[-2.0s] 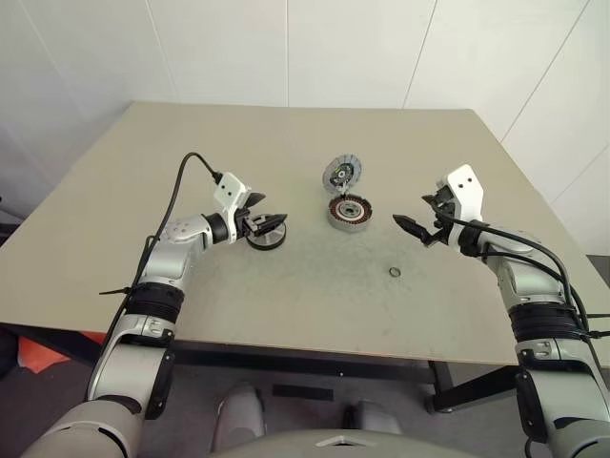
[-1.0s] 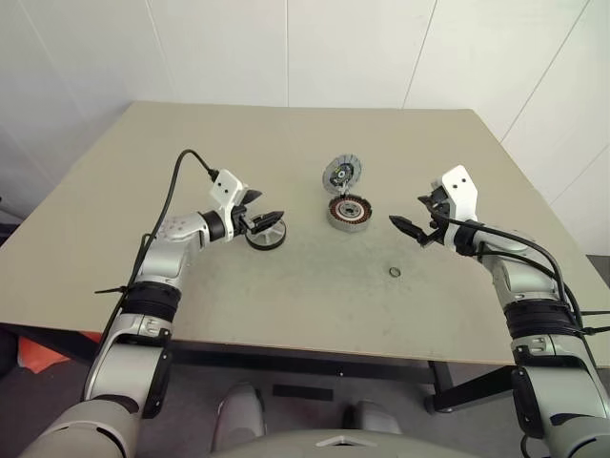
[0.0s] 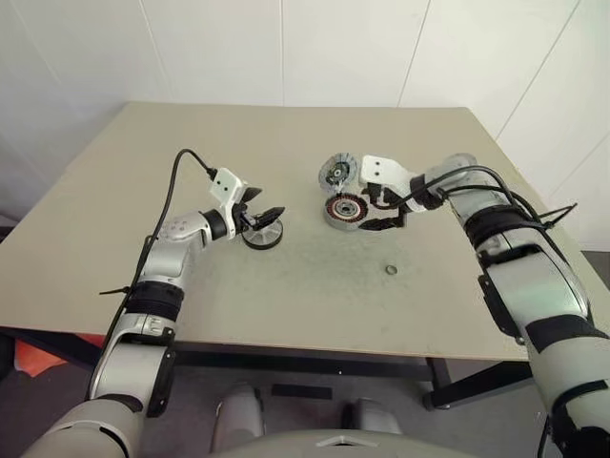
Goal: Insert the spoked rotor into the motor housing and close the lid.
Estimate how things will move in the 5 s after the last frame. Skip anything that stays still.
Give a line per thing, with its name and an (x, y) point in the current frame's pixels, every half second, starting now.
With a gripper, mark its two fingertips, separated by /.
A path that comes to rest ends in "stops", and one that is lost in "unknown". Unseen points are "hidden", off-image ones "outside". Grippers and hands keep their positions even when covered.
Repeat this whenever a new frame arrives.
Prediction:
motor housing with copper coils: (349, 213) (349, 213) (348, 212) (345, 212) (342, 214) (337, 219) (334, 241) (331, 247) (335, 249) stops
round gray motor lid: (341, 174) (341, 174) (340, 174) (338, 175) (334, 178) (327, 180) (319, 203) (312, 210) (317, 211) stops
left gripper: (262, 190)/(285, 208) (254, 194)/(278, 212) (250, 196)/(275, 214) (247, 197)/(271, 215) (244, 197)/(269, 214) (242, 197)/(267, 213) (242, 198)/(266, 215) (243, 198)/(267, 215) (244, 198)/(268, 216) (250, 198)/(273, 216) (250, 193)/(273, 208)
right gripper: (361, 192)/(358, 227) (342, 210)/(344, 241) (344, 210)/(344, 234) (344, 212)/(342, 228) (341, 214)/(340, 230) (337, 219)/(337, 237) (334, 239)/(338, 259) (333, 243)/(337, 264) (340, 236)/(341, 261) (365, 220)/(360, 243) (403, 250)/(391, 267)

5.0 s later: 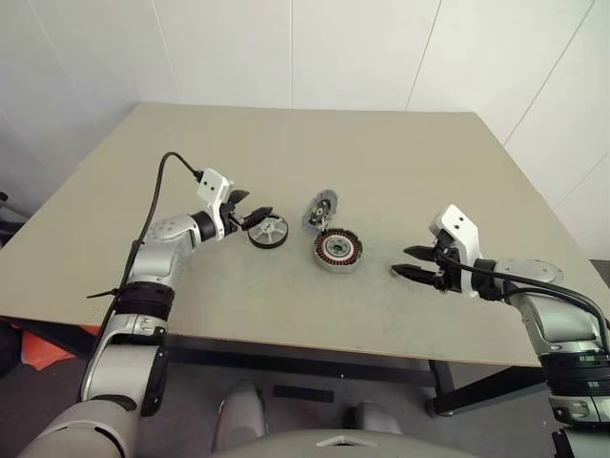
small metal ring: (395, 272) (395, 272) (397, 272) (388, 265) (356, 241) (339, 246) stops
left gripper: (250, 193)/(273, 208) (250, 192)/(273, 207) (249, 193)/(271, 210) (251, 201)/(272, 219) (251, 213)/(269, 234) (255, 216)/(272, 238) stops
right gripper: (403, 250)/(391, 267) (399, 262)/(389, 278) (396, 267)/(392, 273) (387, 260)/(383, 267) (354, 235)/(352, 245) (338, 239)/(335, 248) (336, 245)/(332, 252) (337, 240)/(335, 247) (344, 232)/(342, 236) (335, 234)/(334, 238) (339, 227)/(337, 231)

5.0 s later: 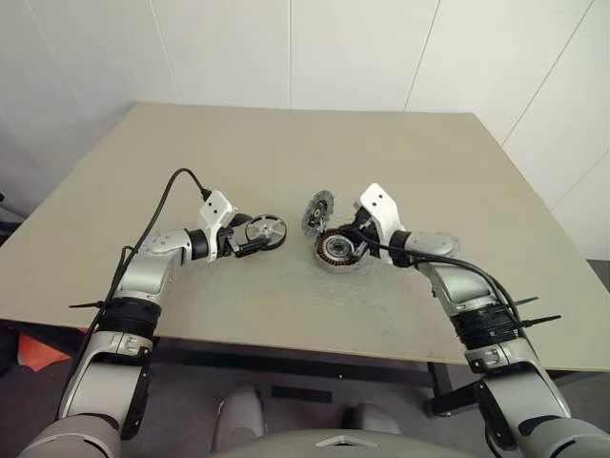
left gripper: (253, 218)/(270, 239) (253, 216)/(270, 238) (253, 215)/(270, 237) (253, 215)/(271, 236) (254, 215)/(273, 236) (254, 215)/(273, 236) (234, 217)/(255, 231) (243, 219)/(248, 222) (260, 218)/(265, 222) (263, 227)/(268, 230) (253, 222)/(258, 224)
right gripper: (339, 227)/(337, 231) (339, 228)/(337, 232) (339, 229)/(337, 232) (338, 237)/(336, 241) (339, 228)/(337, 232) (336, 243)/(334, 247) (345, 224)/(343, 227) (347, 216)/(345, 219) (347, 214)/(345, 217) (349, 212)/(347, 215) (361, 207)/(359, 210)

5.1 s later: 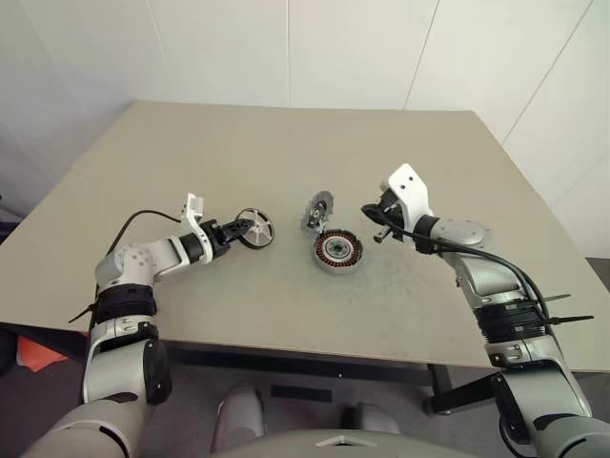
spoked rotor: (254, 228) (289, 227) (336, 230) (352, 237) (345, 245) stops
left gripper: (251, 220)/(255, 223) (283, 218)/(288, 221) (332, 219)/(336, 223) (349, 226)/(353, 229) (344, 231)/(349, 235) (338, 226)/(344, 231) (323, 221)/(329, 226) (306, 216)/(311, 219) (287, 212)/(292, 215) (269, 211)/(278, 216) (259, 201)/(277, 213)
right gripper: (363, 206)/(361, 209) (386, 202)/(383, 205) (403, 200)/(400, 204) (412, 201)/(409, 205) (413, 201)/(410, 205) (412, 201)/(409, 205) (392, 201)/(389, 205) (356, 220)/(354, 224) (345, 242)/(342, 246) (364, 246)/(363, 255) (355, 243)/(357, 262)

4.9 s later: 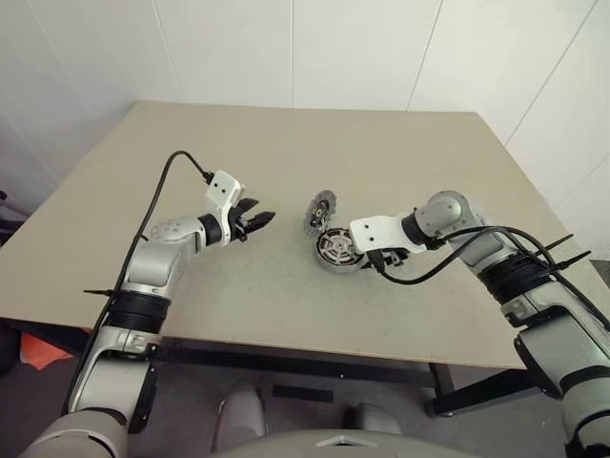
motor housing with copper coils: (340, 250) (345, 244) (340, 240) (335, 236) (332, 232) (327, 235) (330, 237) (325, 237) stops
round gray motor lid: (320, 213) (345, 202) (348, 201) (353, 202) (357, 213) (357, 216) (366, 217) (349, 219) (333, 227) (326, 235) (326, 235)
spoked rotor: (340, 247) (346, 241) (341, 237) (336, 232) (333, 228) (327, 231) (330, 234) (325, 233) (325, 233) hidden hidden
left gripper: (259, 201)/(276, 213) (260, 201)/(277, 213) (263, 204)/(280, 216) (255, 213)/(272, 224) (241, 222)/(259, 232) (241, 228)/(260, 238) (259, 214)/(277, 223) (280, 208)/(296, 219) (274, 202)/(290, 213) (260, 193)/(277, 203) (267, 197)/(284, 206)
right gripper: (355, 243)/(356, 262) (356, 240)/(359, 261) (348, 236)/(349, 257) (335, 227)/(333, 245) (322, 216)/(320, 231) (301, 207)/(297, 217) (360, 155)/(335, 174) (380, 182)/(365, 192) (329, 207)/(320, 214) (319, 217)/(312, 221) (348, 200)/(335, 212)

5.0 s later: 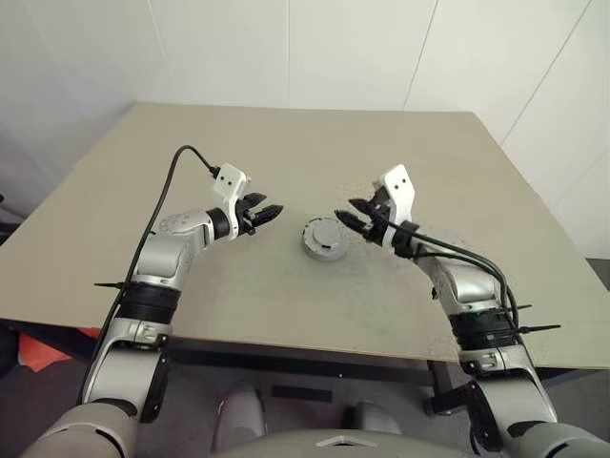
motor housing with copper coils: (325, 239) (325, 239) (325, 239) (325, 239) (327, 239) (327, 239) (330, 240) (333, 240) (335, 240) stops
round gray motor lid: (326, 235) (326, 235) (325, 233) (325, 232) (327, 233) (327, 234) (330, 235) (333, 236) (335, 236) (337, 236) (340, 239)
left gripper: (267, 197)/(284, 206) (268, 196)/(285, 207) (263, 197)/(280, 208) (258, 198)/(275, 209) (258, 201)/(276, 212) (260, 202)/(277, 213) (263, 206)/(280, 216) (275, 210)/(290, 220) (300, 221)/(309, 227) (315, 229)/(320, 232) (319, 238)/(325, 241)
right gripper: (348, 200)/(335, 212) (335, 219)/(312, 241) (334, 218)/(312, 237) (333, 217)/(312, 233) (333, 218)/(312, 235) (333, 219)/(312, 237) (335, 220)/(315, 239) (339, 220)/(319, 239) (341, 220)/(321, 239) (343, 221)/(324, 239) (346, 222)/(326, 240)

